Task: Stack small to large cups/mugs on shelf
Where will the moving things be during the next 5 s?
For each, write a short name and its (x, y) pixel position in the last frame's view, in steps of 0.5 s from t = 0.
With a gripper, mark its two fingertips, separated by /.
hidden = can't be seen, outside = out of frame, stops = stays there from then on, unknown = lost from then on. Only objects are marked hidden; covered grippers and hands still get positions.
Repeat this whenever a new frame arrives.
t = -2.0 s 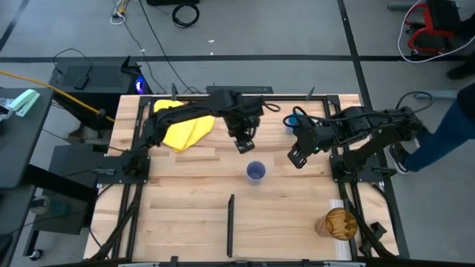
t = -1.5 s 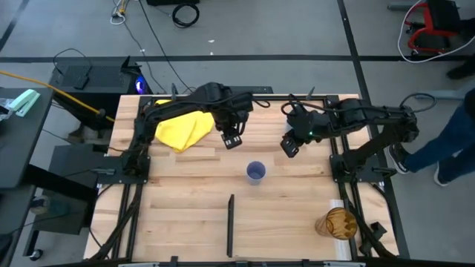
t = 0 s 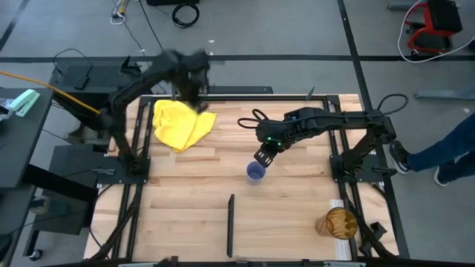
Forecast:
purple plastic cup: (256, 173) (256, 173) (256, 173) (256, 173) (256, 173) (258, 171) (269, 163) (289, 187) (298, 210) (298, 215) (300, 219)
robot's left gripper: (195, 103)/(198, 106) (174, 141)/(177, 144) (174, 163)/(177, 166) (184, 166)/(186, 169) (184, 166)/(186, 169) (184, 164)/(187, 167) stops
robot's right gripper: (262, 152)/(265, 149) (264, 159)/(267, 155) (262, 166)/(264, 162) (262, 168)/(265, 164) (260, 168)/(263, 165) (262, 164)/(262, 163) (273, 143)/(273, 143) (297, 174)/(297, 174) (303, 197)/(303, 197) (305, 201)/(305, 201) (306, 205)/(306, 205)

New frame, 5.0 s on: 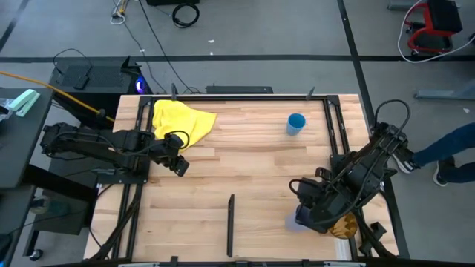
purple plastic cup: (300, 219) (297, 223) (293, 226) (289, 223) (289, 222) (290, 222) (292, 220) stops
robot's right gripper: (306, 205)/(306, 205) (301, 210)/(301, 210) (294, 213)/(294, 213) (291, 208)/(291, 208) (292, 207)/(292, 206) (293, 209)/(293, 206) (292, 210)/(293, 205) (294, 212)/(294, 206) (299, 202)/(299, 196) (301, 116)/(304, 114) (310, 100)/(314, 99)

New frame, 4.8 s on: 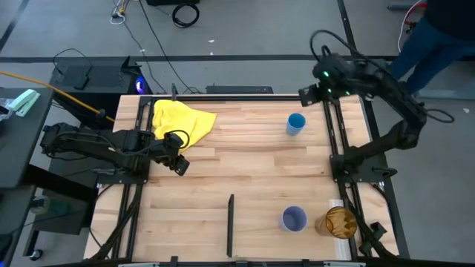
blue plastic cup: (295, 124) (295, 124) (295, 124) (295, 124) (295, 124) (295, 124) (291, 121) (281, 112) (271, 103) (260, 117) (255, 140)
robot's right gripper: (306, 96)/(310, 95) (313, 120)/(317, 119) (299, 126)/(303, 126) (302, 121)/(306, 121) (302, 124)/(307, 124) (302, 125)/(306, 126) (304, 124)/(306, 124) (300, 123)/(300, 123) (282, 100)/(282, 100) (279, 99)/(279, 99) (261, 133)/(261, 133)

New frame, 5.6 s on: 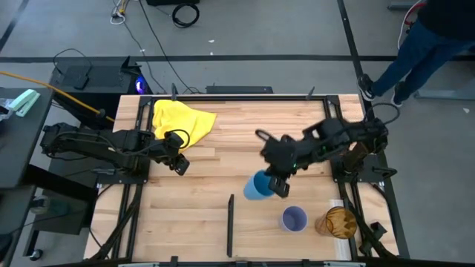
blue plastic cup: (260, 185) (259, 199) (259, 212) (259, 219) stops
robot's right gripper: (266, 173)/(266, 173) (265, 194)/(265, 194) (261, 204)/(261, 204) (260, 206)/(260, 206) (259, 204)/(259, 204) (260, 204)/(260, 204) (260, 206)/(260, 206) (261, 209)/(261, 209) stops

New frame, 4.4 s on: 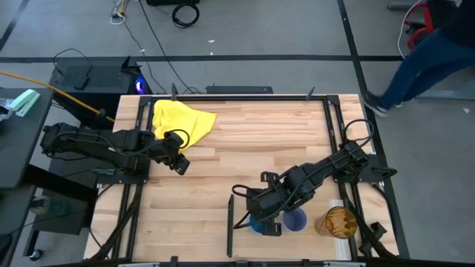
robot's left gripper: (186, 159)/(188, 162) (186, 159)/(188, 162) (185, 159)/(188, 162) (186, 159)/(188, 162) (187, 159)/(190, 161) (197, 149)/(197, 153) (174, 141)/(172, 146) (169, 135)/(168, 140) (141, 127)/(139, 132) (142, 127)/(141, 131) (159, 133)/(157, 137)
robot's right gripper: (260, 210)/(260, 208) (259, 211)/(259, 208) (258, 210)/(258, 204) (268, 194)/(268, 188) (309, 161)/(308, 156) (335, 176)/(329, 169) (359, 195)/(350, 189) (355, 152)/(348, 147) (369, 140)/(363, 135) (383, 135)/(377, 130) (357, 149)/(352, 145)

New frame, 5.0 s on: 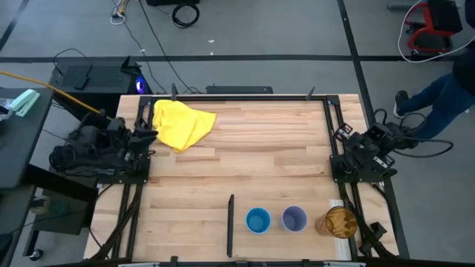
robot's left gripper: (159, 133)/(157, 137) (174, 141)/(173, 145) (178, 144)/(176, 147) (184, 150)/(183, 154) (185, 153)/(185, 158) stops
robot's right gripper: (357, 149)/(352, 145) (350, 154)/(344, 150) (344, 157)/(339, 153) (321, 171)/(316, 167) (308, 181)/(305, 177) stops

